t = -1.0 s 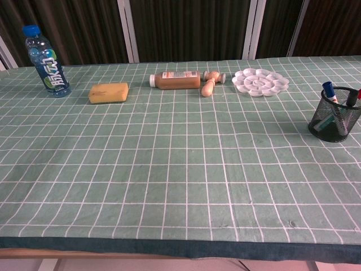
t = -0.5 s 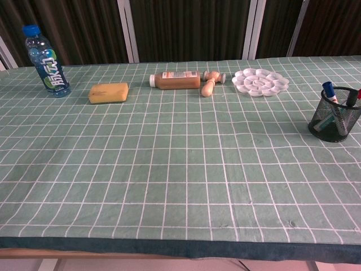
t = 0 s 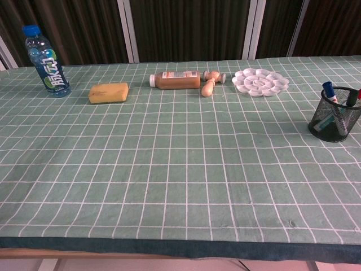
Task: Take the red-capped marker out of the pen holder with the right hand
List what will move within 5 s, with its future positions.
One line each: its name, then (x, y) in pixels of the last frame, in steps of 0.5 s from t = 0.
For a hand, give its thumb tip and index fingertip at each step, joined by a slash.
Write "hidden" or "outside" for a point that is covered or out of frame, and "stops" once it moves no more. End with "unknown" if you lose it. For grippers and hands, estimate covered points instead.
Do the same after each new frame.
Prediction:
red-capped marker: (340, 110) (340, 110) (340, 110) (340, 110) (340, 110) (340, 110) (342, 111) (360, 83) (334, 30) (260, 57) (222, 95)
blue-capped marker: (336, 108) (336, 108) (336, 108) (336, 108) (336, 108) (336, 108) (338, 110) (349, 110) (331, 104) stops
right robot hand: outside outside outside outside outside outside outside outside outside (249, 53)/(247, 42) (238, 79)/(236, 70)

